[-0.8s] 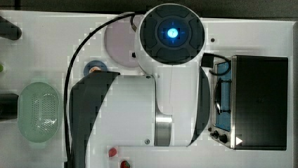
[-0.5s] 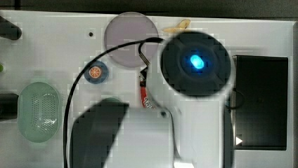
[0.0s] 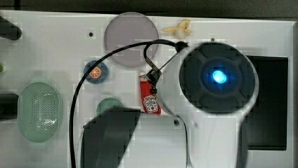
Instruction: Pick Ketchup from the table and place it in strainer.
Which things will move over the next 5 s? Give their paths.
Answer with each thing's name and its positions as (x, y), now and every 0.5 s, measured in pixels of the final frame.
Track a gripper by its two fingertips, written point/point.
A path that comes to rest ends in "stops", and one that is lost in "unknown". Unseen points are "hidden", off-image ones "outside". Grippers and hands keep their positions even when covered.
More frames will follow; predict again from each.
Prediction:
red ketchup bottle: (149, 95) hidden hidden (149, 95) (149, 96) (150, 89) (148, 80) (112, 82) (59, 94) (44, 111) (42, 116)
gripper: (181, 108)/(157, 84) (166, 102)/(143, 94) (162, 97)/(140, 98) (163, 90)/(143, 92) (157, 106)/(140, 108) (156, 99)/(143, 100) (161, 95)/(144, 97) (126, 83)/(104, 84) (55, 111)/(35, 112) (33, 126)/(9, 124) (54, 120)/(30, 113)

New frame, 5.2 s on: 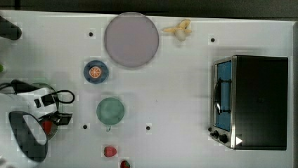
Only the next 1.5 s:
gripper: (66, 116)/(42, 106) (122, 97)/(98, 74) (189, 113)/(175, 84) (169, 113)/(151, 85)

